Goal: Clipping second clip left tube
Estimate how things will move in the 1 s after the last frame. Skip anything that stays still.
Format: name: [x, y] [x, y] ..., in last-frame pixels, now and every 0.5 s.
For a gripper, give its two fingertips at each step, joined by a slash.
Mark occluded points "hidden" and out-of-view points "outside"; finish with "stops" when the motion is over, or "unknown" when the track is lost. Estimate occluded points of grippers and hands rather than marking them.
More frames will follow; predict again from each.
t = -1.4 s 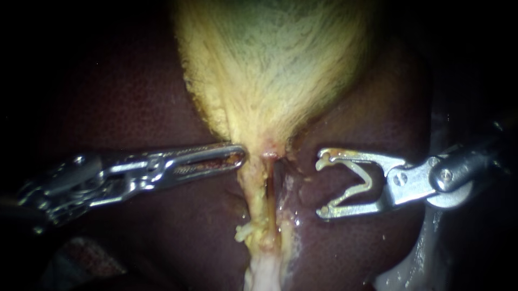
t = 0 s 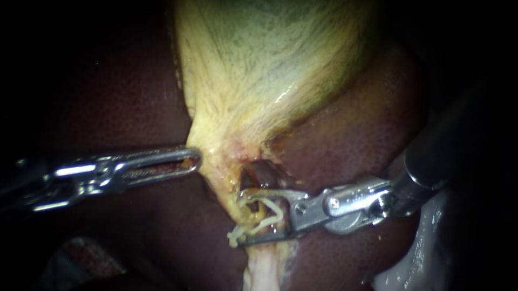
pale surgical clip: [259, 218] [253, 218] [246, 221]
right gripper: [240, 195]/[232, 242] [242, 194]/[230, 240] [235, 198]/[219, 244]

